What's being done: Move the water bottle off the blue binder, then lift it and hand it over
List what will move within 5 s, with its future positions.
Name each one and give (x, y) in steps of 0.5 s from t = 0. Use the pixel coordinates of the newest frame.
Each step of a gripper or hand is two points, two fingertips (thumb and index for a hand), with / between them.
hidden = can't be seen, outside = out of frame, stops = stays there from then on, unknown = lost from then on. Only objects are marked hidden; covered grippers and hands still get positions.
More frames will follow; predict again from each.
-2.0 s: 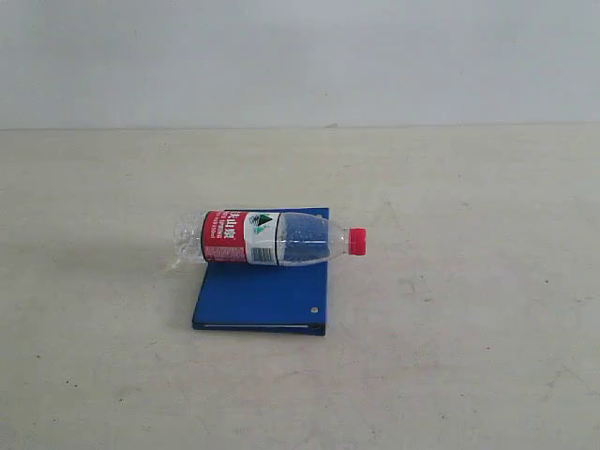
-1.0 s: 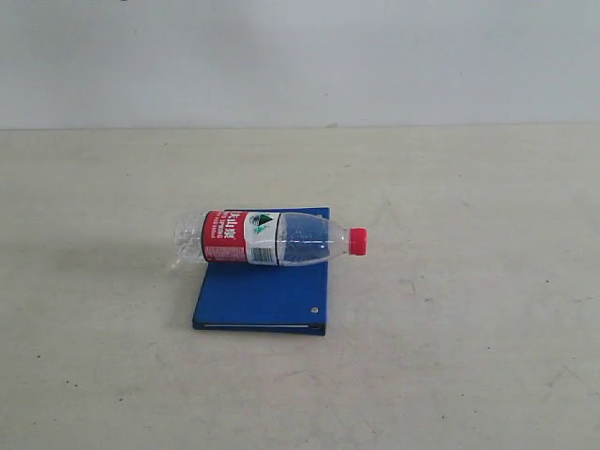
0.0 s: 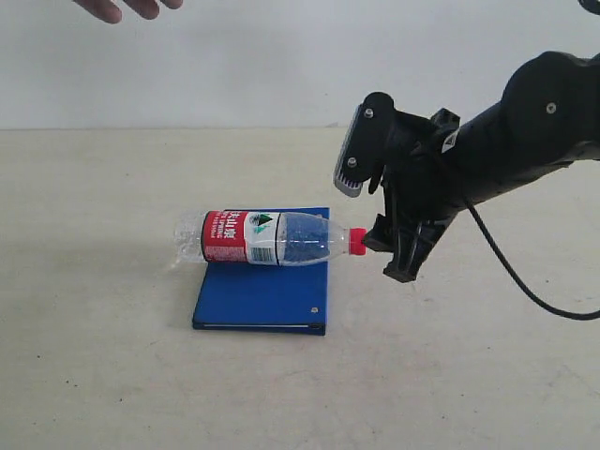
clear water bottle with red cap: (268, 238) (268, 238) (268, 238) (268, 238) (269, 229) (300, 209) (418, 180) (465, 171) (470, 149) (480, 142) (474, 148)
human hand: outside outside (183, 12)/(208, 23) (175, 6)/(201, 16) (172, 2)/(198, 8) (168, 3)/(195, 6) (161, 13)/(190, 23) (185, 20)/(213, 31) (202, 37)/(229, 49) (192, 41)/(216, 52) (181, 39)/(205, 49)
robot's right gripper: (369, 244)/(385, 191) (364, 269)/(379, 219) (361, 271)/(376, 222) (361, 278)/(375, 229) (334, 275)/(348, 227) (348, 228)/(360, 205) (475, 166)/(497, 149) (481, 139)/(506, 124) (476, 105)/(521, 82) outside (356, 199)/(398, 173)

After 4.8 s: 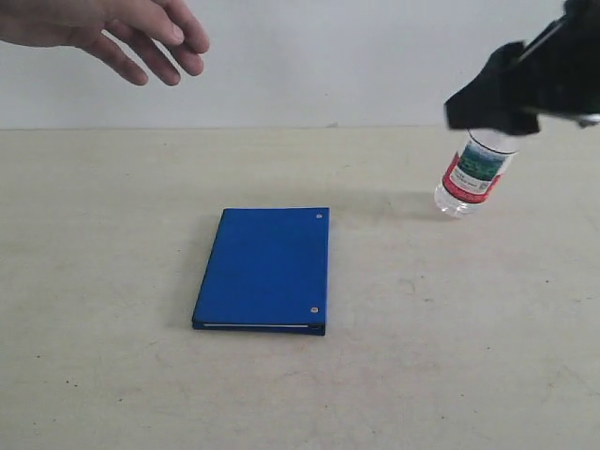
clear water bottle with red cap: (482, 153) (462, 141) (468, 138) stops
blue binder: (266, 271) (266, 271) (266, 271) (266, 271) (266, 271) (266, 271) (266, 271) (266, 271) (266, 271) (271, 263) (273, 257)
human hand: (180, 38)/(203, 49) (183, 40)/(206, 51) (179, 54)/(203, 65) outside outside (232, 3)/(247, 57) (229, 17)/(244, 66) (202, 9)/(220, 47) (181, 1)/(202, 30) (180, 0)/(201, 33) (176, 0)/(198, 24)
robot's left gripper: outside outside outside outside (39, 184)/(43, 183) (138, 268)/(142, 266) (161, 270)/(194, 252) (187, 254)/(215, 235) (201, 263)/(226, 243) (229, 241)/(242, 220) (242, 241)/(246, 233)
robot's right gripper: (444, 117)/(493, 102) (308, 276)/(352, 256) (294, 401)/(333, 377) (309, 360)/(346, 331) (343, 318)/(380, 288) (356, 247)/(391, 255) (343, 245)/(384, 258) (317, 226)/(349, 249) (312, 238)/(343, 262) (300, 249)/(332, 270) (299, 250)/(331, 270)

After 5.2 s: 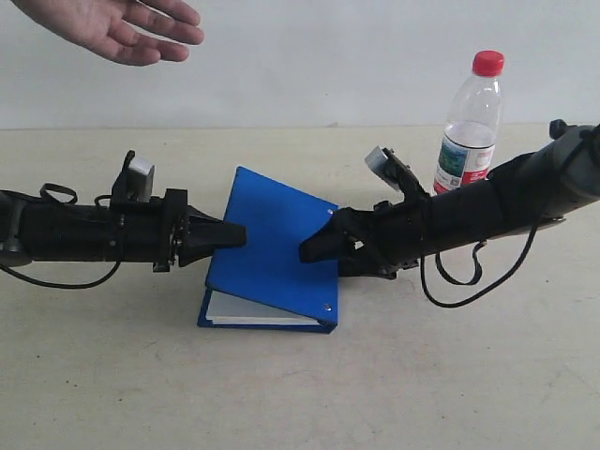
blue binder: (274, 255) (246, 229) (241, 232) (239, 248) (240, 254) (249, 252) (254, 267) (239, 306) (250, 84) (215, 125) (211, 127)
human hand: (173, 0)/(197, 20) (173, 0)/(199, 5) outside outside outside outside (253, 19)/(273, 3) (263, 20)/(307, 9) (214, 54)/(258, 33) (202, 93)/(231, 60) (209, 86)/(229, 55)
robot's left gripper: (246, 239)/(247, 237) (216, 214)/(217, 213) (213, 196)/(214, 194) (218, 236)/(223, 235) (185, 238)/(213, 236) (165, 205)/(189, 201) (113, 99)/(116, 100) outside outside outside outside
robot's right gripper: (299, 254)/(330, 269) (298, 274)/(326, 281) (290, 242)/(317, 248) (279, 255)/(295, 265) (284, 257)/(289, 261) (287, 236)/(292, 234) (313, 223)/(317, 215) (291, 299)/(297, 278) (275, 56)/(292, 38) outside outside

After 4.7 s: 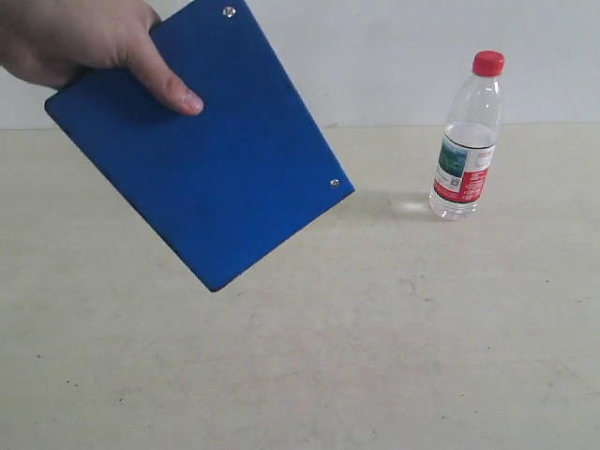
blue binder: (201, 141) (218, 117) (236, 94) (243, 105) (230, 109) (214, 109) (236, 114) (238, 121) (252, 90) (267, 82) (277, 119)
human hand: (198, 108)/(220, 70) (217, 71)/(235, 45) (235, 35)/(250, 19) (248, 33)/(261, 18) (234, 28)/(250, 15) (215, 20)/(234, 9) (238, 19)/(253, 9) (244, 36)/(258, 20) (250, 8)/(262, 3) (260, 7)/(269, 5) (278, 42)/(278, 31)
robot's right gripper: outside (489, 203)/(489, 203) (499, 442)/(499, 442) (503, 403)/(504, 403) outside outside outside outside outside outside outside

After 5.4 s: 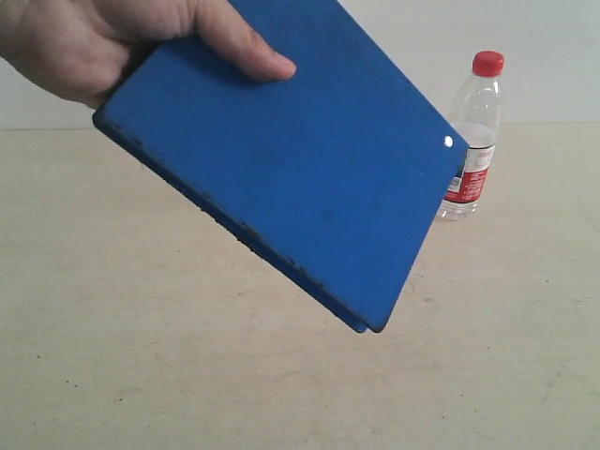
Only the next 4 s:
blue binder: (286, 148) (274, 145) (284, 165) (249, 171) (164, 183) (150, 176) (155, 190) (147, 185) (143, 202)
human hand: (292, 70)/(286, 52) (279, 68)/(274, 47) (291, 97)/(284, 73) (254, 131)/(244, 108) (135, 114)/(145, 122) (117, 104)/(131, 112) (124, 117)/(136, 127) (116, 113)/(129, 122) (123, 137)/(133, 143)

